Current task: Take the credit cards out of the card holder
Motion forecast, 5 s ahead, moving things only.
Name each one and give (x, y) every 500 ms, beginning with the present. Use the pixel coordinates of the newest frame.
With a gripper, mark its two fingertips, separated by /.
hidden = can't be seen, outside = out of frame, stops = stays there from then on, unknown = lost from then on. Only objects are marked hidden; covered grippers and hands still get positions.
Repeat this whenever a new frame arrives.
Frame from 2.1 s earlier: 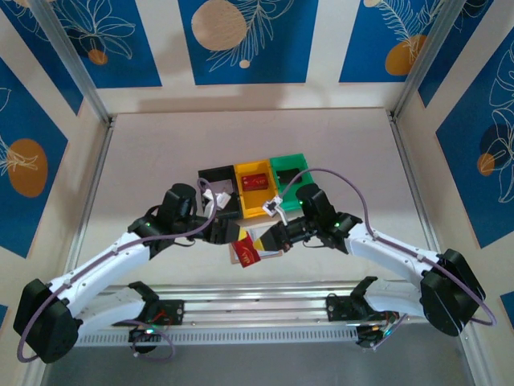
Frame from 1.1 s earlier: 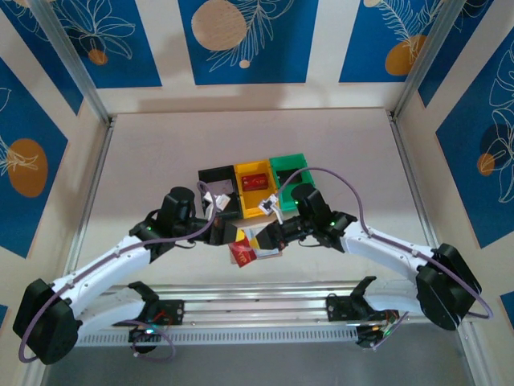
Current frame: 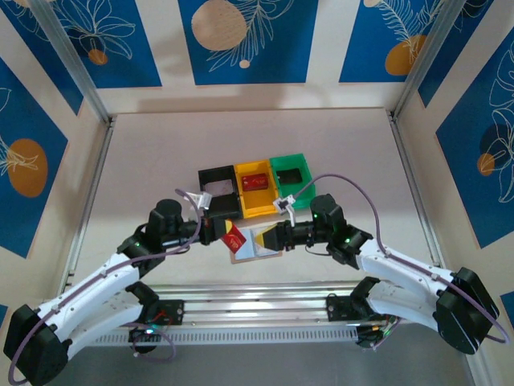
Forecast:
red VIP card: (232, 238) (233, 233) (233, 228) (234, 224) (234, 224) (233, 223) (248, 209) (266, 193) (266, 184) (261, 177) (257, 176)
robot's left gripper: (230, 223)/(230, 224) (227, 213)/(227, 213) (227, 210)/(227, 210) (227, 211)/(227, 211) (227, 211)/(227, 211) (222, 213)/(226, 212) (191, 194)/(213, 199) (159, 195)/(191, 199) (153, 203)/(186, 206) stops
robot's right gripper: (255, 239)/(258, 236) (255, 239)/(260, 236) (248, 235)/(252, 233) (240, 231)/(243, 229) (241, 230)/(242, 230) (240, 229)/(241, 229) (253, 219)/(253, 219) (274, 199)/(274, 199) (272, 188)/(272, 188) (266, 180)/(266, 180) (259, 179)/(259, 179)

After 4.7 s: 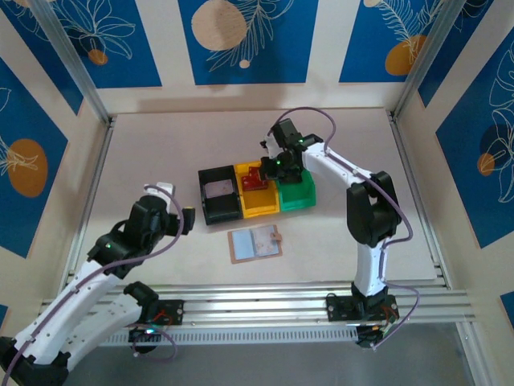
red VIP card: (259, 174) (255, 177) (253, 179) (251, 179) (251, 179) (249, 179) (248, 179) (249, 180) (249, 181) (250, 182) (251, 185)
robot's right gripper: (262, 177)/(262, 177) (257, 179)/(258, 179) (256, 183)/(256, 183) (255, 182)/(255, 182) (253, 182)/(254, 182) (252, 185)/(255, 184) (251, 185)/(256, 184) (252, 185)/(257, 184) (253, 183)/(258, 182) (253, 176)/(259, 175) (252, 170)/(259, 169)

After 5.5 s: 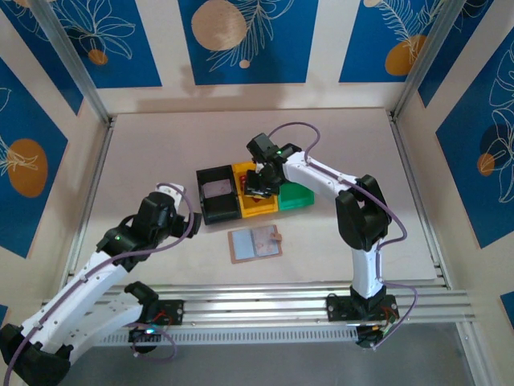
robot's left gripper: (163, 206)/(194, 214) (164, 206)/(195, 214) (165, 206)/(195, 214) (165, 207)/(196, 215) (166, 207)/(196, 215) (167, 207)/(197, 216) (167, 207)/(197, 216) (176, 210)/(205, 219) (213, 221)/(237, 221) (234, 237)/(257, 234) (246, 241)/(263, 237)
robot's right gripper: (249, 194)/(255, 195) (251, 194)/(257, 196) (252, 200)/(258, 202) (250, 199)/(255, 202) (251, 196)/(256, 198) (256, 192)/(260, 193) (257, 174)/(262, 175) (259, 168)/(265, 168) (274, 224)/(278, 224) (270, 234)/(271, 234) (271, 239)/(272, 239)

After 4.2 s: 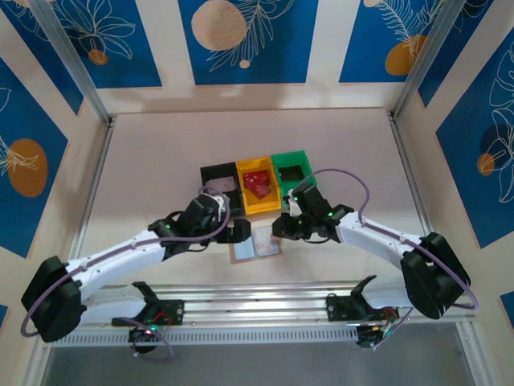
pale pink card: (264, 240) (264, 240) (264, 240) (264, 240) (264, 240) (264, 240) (263, 239) (263, 239) (261, 239) (259, 239) (254, 239)
robot's left gripper: (224, 230)/(248, 229) (240, 240)/(261, 236) (248, 242)/(264, 238) (252, 243)/(262, 240) (254, 243)/(261, 241) (254, 243)/(259, 242) (253, 243)/(260, 241) (253, 242)/(258, 241) (252, 242)/(255, 241) (253, 241)/(253, 241) (250, 241)/(250, 241)

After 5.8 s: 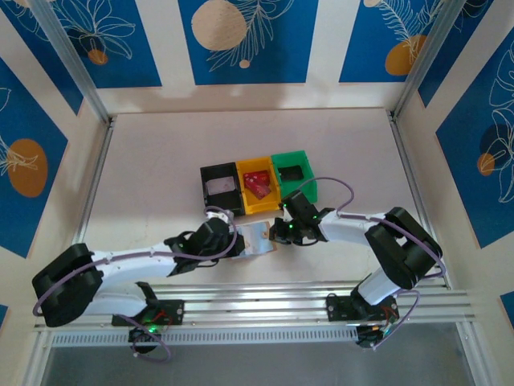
pale pink card: (246, 240) (244, 241) (245, 239) (247, 236) (249, 235) (250, 236) (256, 236) (261, 233) stops
robot's left gripper: (244, 242)/(244, 242) (241, 241)/(241, 241) (240, 239)/(240, 239) (239, 236)/(240, 236) (241, 237)/(241, 237) (242, 238)/(243, 238) (248, 237)/(248, 237) (252, 234)/(252, 234) (254, 234)/(254, 234) (254, 234)/(254, 234) (243, 232)/(250, 233)
robot's right gripper: (271, 238)/(271, 238) (272, 238)/(272, 238) (275, 236)/(280, 237) (273, 233)/(280, 234) (273, 229)/(279, 230) (274, 232)/(283, 231) (271, 234)/(278, 232) (265, 242)/(272, 239) stops

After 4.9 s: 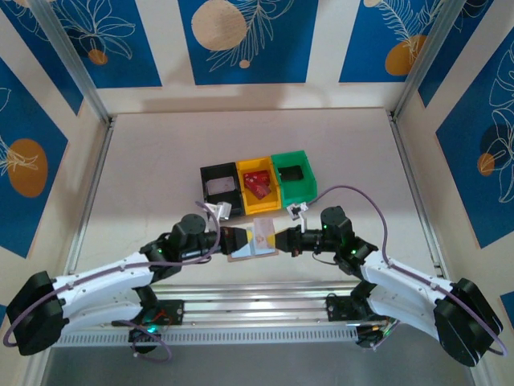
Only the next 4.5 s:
pale pink card: (264, 234) (261, 245) (257, 253) (256, 255) (253, 243) (254, 237) (256, 232) (257, 230) (260, 231) (261, 236)
robot's left gripper: (249, 233)/(251, 234) (229, 227)/(243, 232) (245, 243)/(251, 247) (252, 248)/(252, 248) (245, 237)/(245, 237) (245, 228)/(245, 228) (247, 226)/(247, 226) (248, 226)/(248, 226) (245, 229)/(249, 229) (226, 233)/(236, 242)
robot's right gripper: (268, 238)/(268, 238) (268, 246)/(268, 246) (262, 257)/(262, 257) (261, 259)/(261, 259) (269, 246)/(273, 241) (266, 246)/(270, 240) (266, 239)/(269, 236) (266, 237)/(268, 235) (269, 235)/(269, 235) (275, 238)/(275, 238)

